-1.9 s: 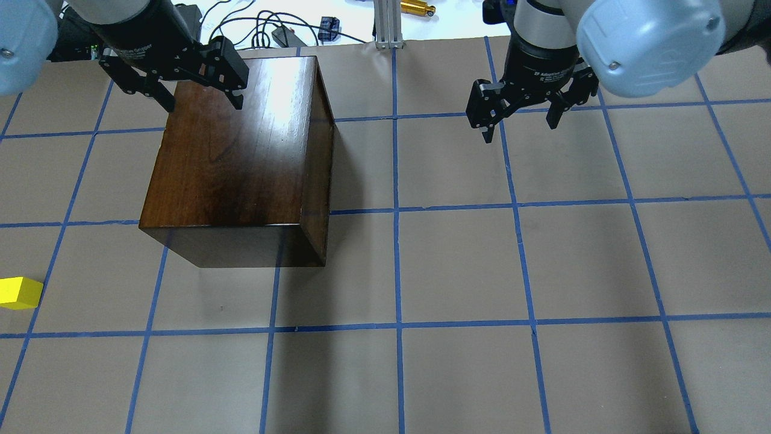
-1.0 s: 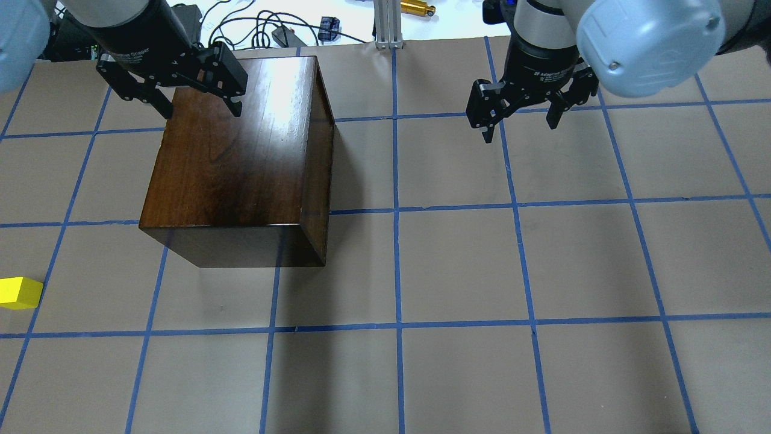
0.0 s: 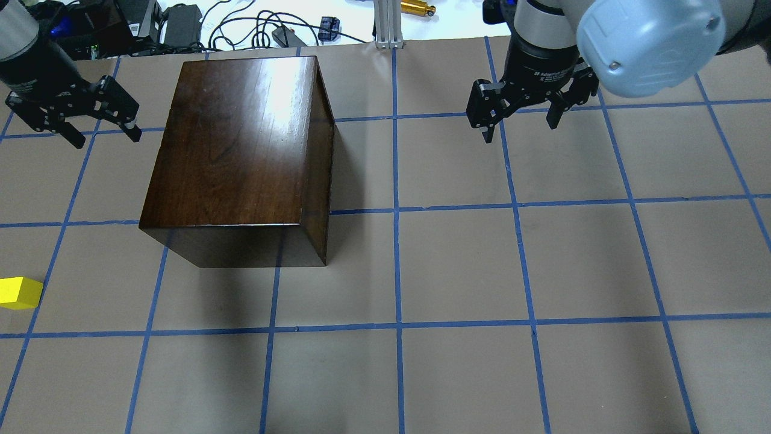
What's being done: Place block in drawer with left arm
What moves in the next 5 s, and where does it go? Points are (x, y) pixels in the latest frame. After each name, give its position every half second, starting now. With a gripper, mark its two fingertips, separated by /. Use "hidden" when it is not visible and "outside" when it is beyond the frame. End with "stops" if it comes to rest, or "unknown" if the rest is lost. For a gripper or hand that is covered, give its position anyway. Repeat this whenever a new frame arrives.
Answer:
wooden drawer with metal handle: hidden hidden hidden hidden hidden hidden (198, 156) (178, 159) (162, 161) (151, 163) (146, 164)
left gripper: (79, 145)/(136, 139) (53, 157)/(102, 154) (52, 163)/(97, 159) (84, 166)/(121, 157) (125, 170)/(153, 154) (134, 171)/(157, 151) (133, 173)/(152, 149) (112, 179)/(130, 153) (93, 185)/(111, 160) (79, 190)/(97, 166) (70, 192)/(89, 169)

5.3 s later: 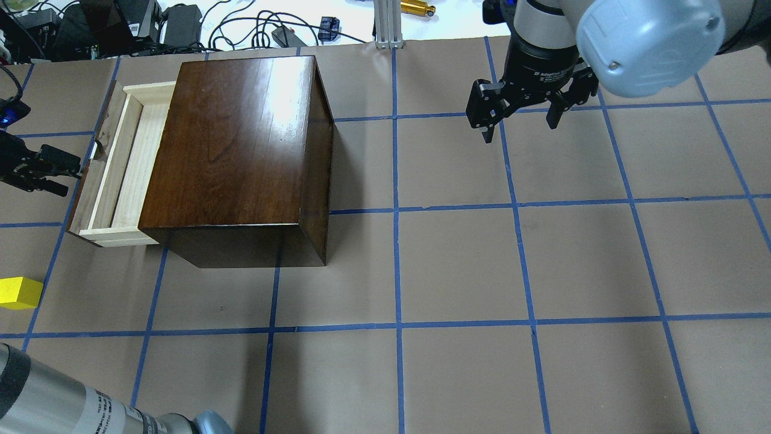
left gripper: (65, 193)/(84, 171) (30, 174)/(64, 161) (3, 168)/(28, 156) (0, 155)/(29, 146) (53, 134)/(115, 127) (157, 121)/(226, 114) (173, 120)/(242, 117) (165, 116)/(235, 115) (99, 112)/(167, 119) (35, 110)/(102, 123) outside

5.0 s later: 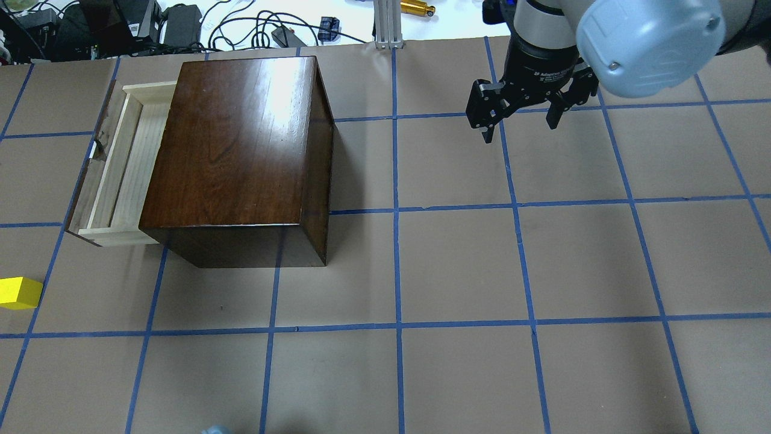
left gripper: outside outside outside (0, 309)/(16, 262) (4, 322)/(19, 274) (11, 325)/(27, 278) (17, 324)/(32, 278) (20, 320)/(34, 278) (19, 315)/(31, 280) (19, 313)/(30, 281) outside

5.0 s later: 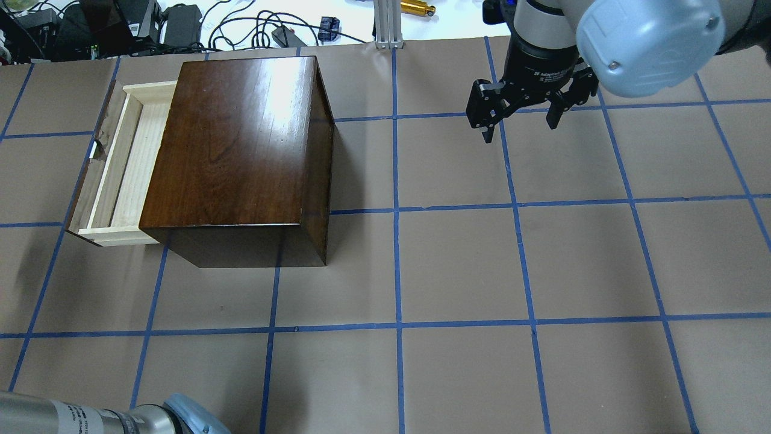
yellow block: hidden hidden (31, 130) (105, 134) (139, 155) (140, 162) stops
left gripper: outside outside (33, 152)/(32, 112) (103, 155)/(109, 120) (137, 175)/(144, 139) (132, 178)/(140, 138) (114, 180)/(126, 133) (88, 186)/(100, 148) (99, 173)/(114, 171) (160, 141)/(184, 150) (170, 150)/(232, 151)

